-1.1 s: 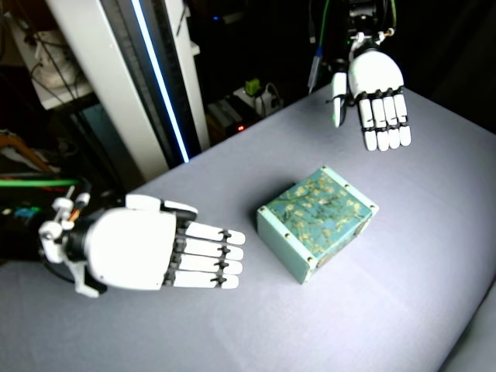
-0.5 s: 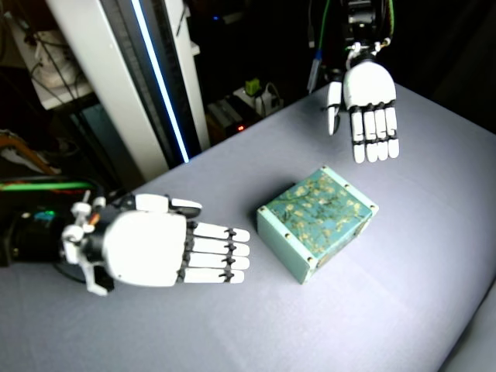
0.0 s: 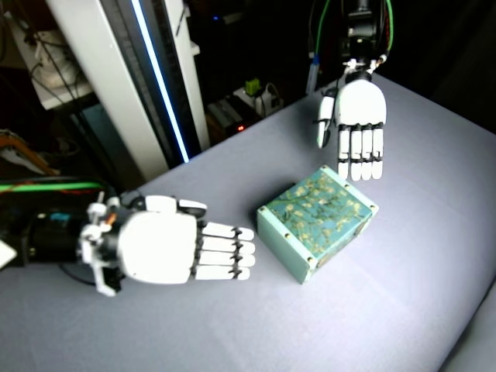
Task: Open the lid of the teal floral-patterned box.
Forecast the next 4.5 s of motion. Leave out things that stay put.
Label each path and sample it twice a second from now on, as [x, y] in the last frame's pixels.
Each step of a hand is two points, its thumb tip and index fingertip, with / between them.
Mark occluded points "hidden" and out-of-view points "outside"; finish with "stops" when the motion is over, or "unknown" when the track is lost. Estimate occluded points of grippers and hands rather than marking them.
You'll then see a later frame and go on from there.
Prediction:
left robot hand: [205, 209]/[252, 234] [211, 207]/[260, 230] [215, 205]/[265, 228] [218, 204]/[270, 227] [220, 202]/[274, 227] [228, 199]/[285, 228] [237, 198]/[296, 231] [245, 200]/[303, 237] [250, 205]/[308, 248] [251, 207]/[310, 249]
right robot hand: [321, 146]/[343, 178] [319, 153]/[341, 183] [320, 153]/[343, 183] [323, 151]/[349, 182] [326, 148]/[356, 180] [331, 146]/[366, 177] [337, 147]/[378, 175] [341, 151]/[388, 176] [343, 157]/[394, 181] [350, 157]/[406, 180]

